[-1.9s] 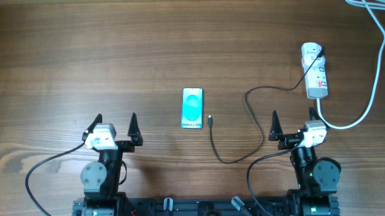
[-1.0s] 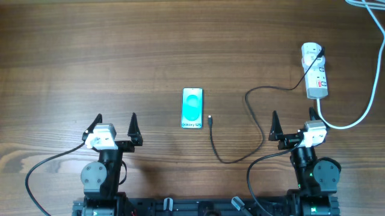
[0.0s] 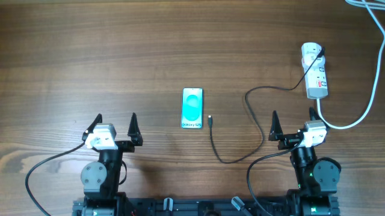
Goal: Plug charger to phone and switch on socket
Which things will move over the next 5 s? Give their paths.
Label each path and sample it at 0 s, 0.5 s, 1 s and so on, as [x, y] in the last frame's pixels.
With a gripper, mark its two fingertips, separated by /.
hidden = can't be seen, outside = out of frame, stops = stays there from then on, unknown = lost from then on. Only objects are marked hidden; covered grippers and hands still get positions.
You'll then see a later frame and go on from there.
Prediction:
robot's left gripper: [102, 115]/[133, 114] [102, 115]/[133, 114] [102, 115]/[133, 114] [110, 109]/[142, 114] [110, 102]/[142, 117] [110, 88]/[143, 92] [140, 108]/[166, 102] [158, 94]/[191, 90] [170, 97]/[200, 96] [176, 93]/[204, 91] [175, 96]/[204, 95]

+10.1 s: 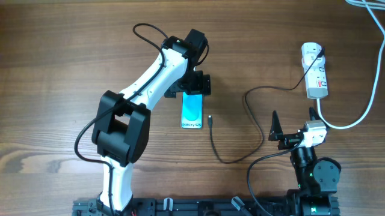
blue-screen Galaxy phone: [192, 108] [192, 108] [192, 108] [192, 108] [192, 108] [192, 108] [192, 108] [191, 108] [190, 110] [191, 115] [207, 112]
robot's left gripper: [177, 97]/[205, 95] [180, 105]/[206, 104] [182, 105]/[208, 104] [180, 104]/[207, 103] [179, 105]/[206, 105] [180, 104]/[205, 104] [182, 103]/[203, 103] [179, 106]/[204, 105] [182, 108]/[201, 107] [179, 113]/[199, 112] [203, 111]/[223, 106]

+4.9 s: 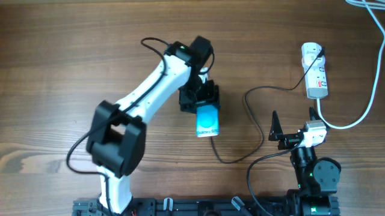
blue-screen Galaxy phone: [207, 114] [211, 95] [212, 79] [206, 73] [198, 68] [194, 65] stops
robot's left gripper: [200, 112]/[220, 108] [208, 91]/[218, 75] [212, 84]/[216, 63] [203, 77]/[206, 56] [196, 73]/[198, 51] [193, 72]/[195, 49] stops
robot's right gripper: [275, 112]/[309, 108] [275, 112]/[309, 108] [275, 112]/[309, 108] [275, 112]/[309, 108] [275, 112]/[309, 108] [275, 112]/[309, 108] [275, 112]/[309, 108] [272, 112]/[304, 108] [277, 116]/[286, 106] [265, 96]/[286, 94] [250, 103]/[270, 104]

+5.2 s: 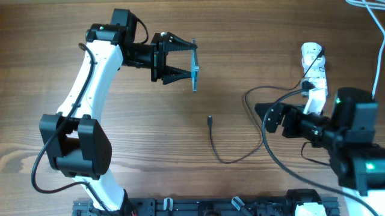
robot's left gripper: [193, 72]/[195, 49] [193, 72]/[195, 49] [193, 72]/[195, 49] [193, 72]/[195, 49] [193, 72]/[195, 49] [193, 72]/[195, 49] [193, 72]/[195, 49] [193, 72]/[194, 48] [193, 76]/[194, 41] [193, 71]/[194, 47] [194, 64]/[194, 53]
robot's right gripper: [256, 106]/[281, 108] [249, 105]/[282, 101] [245, 92]/[277, 95] [197, 105]/[229, 94] [172, 85]/[205, 80] [183, 71]/[199, 70] [188, 68]/[200, 67] [194, 65]/[196, 65] [194, 64]/[195, 64] [200, 62]/[201, 63] [200, 62]/[201, 63]

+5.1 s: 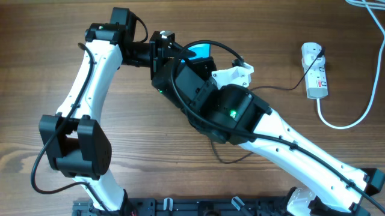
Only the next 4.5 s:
blue-screen Galaxy phone: [197, 62] [197, 62] [197, 62] [187, 61] [179, 60] [178, 58] [164, 57] [153, 58] stops
robot's left gripper: [194, 63]/[194, 54] [194, 59]/[194, 58] [193, 59]/[193, 58] [190, 60]/[190, 59] [177, 62]/[177, 62] [179, 58]/[179, 58] [156, 54]/[156, 53] [150, 57]/[150, 57] stops
robot's right gripper: [200, 62]/[201, 63] [200, 63]/[200, 64] [198, 59]/[200, 68] [200, 44]/[219, 77] [248, 64]/[285, 81] [253, 89]/[283, 99] [222, 112]/[244, 114] [204, 128]/[225, 126] [205, 127]/[216, 126] [208, 128]/[216, 128]

